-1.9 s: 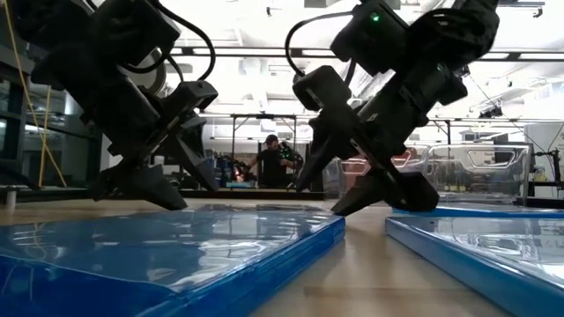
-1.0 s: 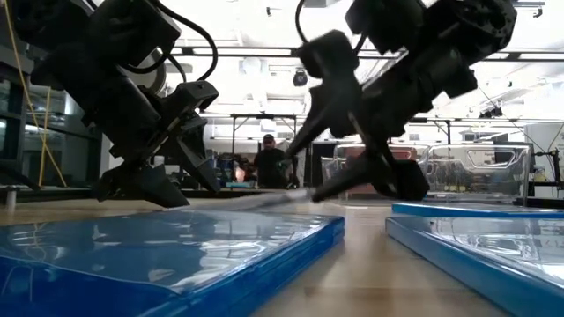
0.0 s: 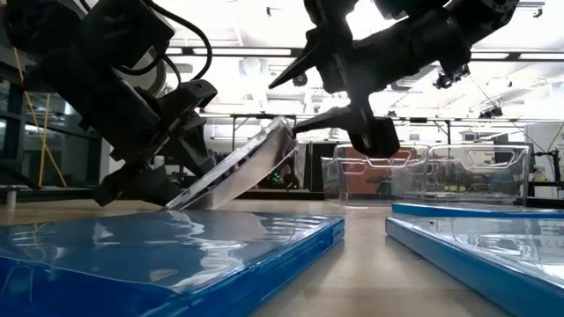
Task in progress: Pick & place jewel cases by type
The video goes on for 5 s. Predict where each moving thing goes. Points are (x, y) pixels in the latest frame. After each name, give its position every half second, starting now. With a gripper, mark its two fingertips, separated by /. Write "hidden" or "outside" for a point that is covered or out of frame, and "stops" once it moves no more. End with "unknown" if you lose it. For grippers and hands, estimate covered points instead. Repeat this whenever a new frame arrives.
clear CD jewel case: (238, 167) (244, 159) (262, 157) (323, 186) (361, 210) (361, 210) (361, 210) (361, 210) (355, 210) (332, 211) (312, 211)
robot's left gripper: (201, 205)/(227, 182) (216, 192)/(240, 167) (225, 183)/(249, 157) (230, 179)/(253, 151) (230, 178)/(253, 150) (224, 185)/(247, 159) (226, 182)/(249, 156) (233, 176)/(255, 150) (231, 177)/(254, 152) (212, 195)/(236, 173) (210, 204)/(238, 178)
robot's right gripper: (268, 90)/(284, 128) (261, 66)/(273, 107) (257, 60)/(267, 99) (257, 69)/(267, 105) (296, 151)/(316, 176) (349, 149)/(368, 164) (371, 167)/(372, 168) (390, 178)/(390, 178) (412, 208)/(412, 209) (383, 205)/(383, 205) (355, 222)/(355, 222)

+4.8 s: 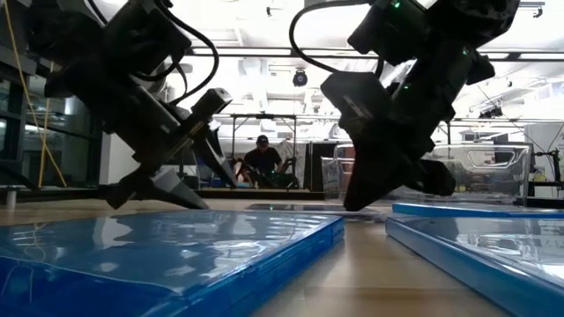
clear CD jewel case: (313, 211) (311, 211) (309, 211) (309, 211) (309, 211) (309, 211) (301, 209) (287, 205) (285, 201) (283, 199) (288, 193)
blue Blu-ray case: (159, 255) (157, 255) (155, 255) (155, 255) (155, 255) (155, 255) (155, 255) (155, 255) (155, 255) (147, 260) (145, 261)
robot's left gripper: (210, 198)/(237, 173) (215, 205)/(243, 177) (222, 220)/(250, 192) (222, 221)/(251, 194) (225, 219)/(253, 191) (226, 218)/(254, 190) (225, 219)/(253, 192) (227, 217)/(255, 190) (243, 209)/(269, 183) (258, 193)/(259, 192) (265, 177)/(266, 175)
robot's right gripper: (358, 219)/(358, 219) (357, 223)/(357, 223) (355, 222)/(355, 222) (327, 177)/(327, 177) (366, 181)/(366, 181) (380, 218)/(380, 218) (370, 225)/(370, 225) (352, 232)/(352, 232) (353, 234)/(353, 234) (357, 235)/(357, 236) (355, 202)/(355, 202)

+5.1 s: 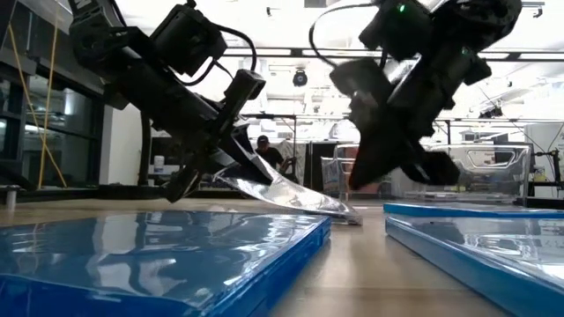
clear CD jewel case: (289, 191) (300, 180) (317, 151) (323, 112) (300, 45) (297, 16) (300, 8) (300, 5) (297, 10) (301, 7) (302, 4)
robot's left gripper: (268, 172)/(269, 171) (284, 149)/(284, 149) (303, 109)/(304, 109) (310, 76)/(310, 75) (284, 18)/(284, 18) outside outside outside outside outside outside
robot's right gripper: (352, 187)/(352, 187) (357, 119)/(357, 119) (366, 116)/(366, 116) (368, 103)/(368, 103) (396, 61)/(396, 61) (378, 37)/(378, 37) outside outside outside/(345, 14) outside/(357, 14) outside/(341, 23)

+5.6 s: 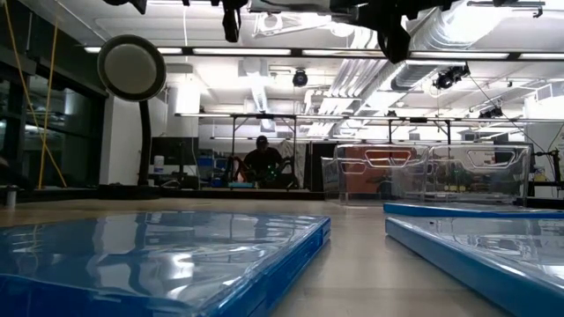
clear CD jewel case: (304, 2) (321, 4) (338, 7) (370, 20) (414, 76) (437, 115) (445, 136) (453, 157) (456, 172) (459, 186) (460, 189)
robot's left gripper: outside outside outside outside outside (252, 7)/outside (250, 8)/outside (250, 7)/outside (249, 10)/outside (249, 11)/outside (248, 15)/(248, 2)
robot's right gripper: (330, 7)/(331, 18) (331, 8)/(331, 10) (358, 3)/(358, 4) (385, 14)/(385, 15) (434, 93)/(435, 94) (464, 115)/(464, 115) (462, 130)/(463, 130) (465, 143)/(466, 144) (481, 149)/(491, 153) (481, 137)/(502, 139) (438, 65)/(453, 77)

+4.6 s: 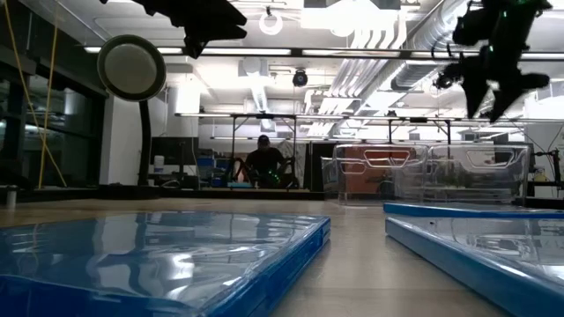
blue Blu-ray case: (481, 211) (481, 211) (481, 211) (481, 211) (481, 211) (481, 211) (481, 211) (481, 211) (481, 211) (478, 211) (439, 211)
robot's left gripper: (248, 12)/outside (248, 15)/(248, 2) (259, 17)/(259, 4) (292, 37)/(293, 22) (318, 80)/(323, 63) (335, 116)/(341, 98) (370, 111)/(377, 92) (397, 151)/(407, 132) (379, 174)/(391, 158) (378, 183)/(390, 167) (374, 188)/(386, 173)
robot's right gripper: (472, 123)/(492, 126) (431, 51)/(443, 66) (437, 9)/(445, 29) (465, 50)/(479, 67) (489, 133)/(512, 142) (508, 168)/(534, 179) (523, 180)/(550, 190) (531, 186)/(560, 195) (527, 193)/(560, 201) (517, 209)/(551, 216) (474, 212)/(505, 225)

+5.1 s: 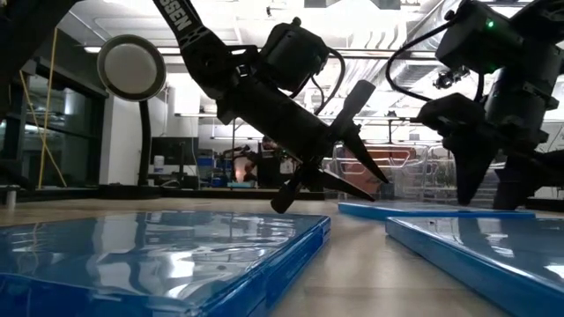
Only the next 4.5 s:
blue Blu-ray case: (432, 211) (394, 211) (376, 210) (375, 210) (376, 210) (372, 210) (360, 205) (360, 186) (370, 161) (395, 166)
robot's left gripper: (374, 188)/(386, 173) (366, 183)/(378, 169) (331, 180)/(345, 168) (314, 158)/(328, 148) (292, 180)/(306, 172) (303, 210)/(319, 201) (303, 210)/(318, 201) (312, 206)/(328, 196) (341, 191)/(355, 178) (339, 188)/(353, 175)
robot's right gripper: (463, 207)/(494, 222) (456, 205)/(485, 219) (455, 206)/(483, 220) (451, 204)/(480, 219) (438, 199)/(465, 214) (421, 213)/(447, 230) (384, 185)/(405, 209) (373, 152)/(392, 181) (359, 135)/(376, 164) (386, 163)/(388, 166)

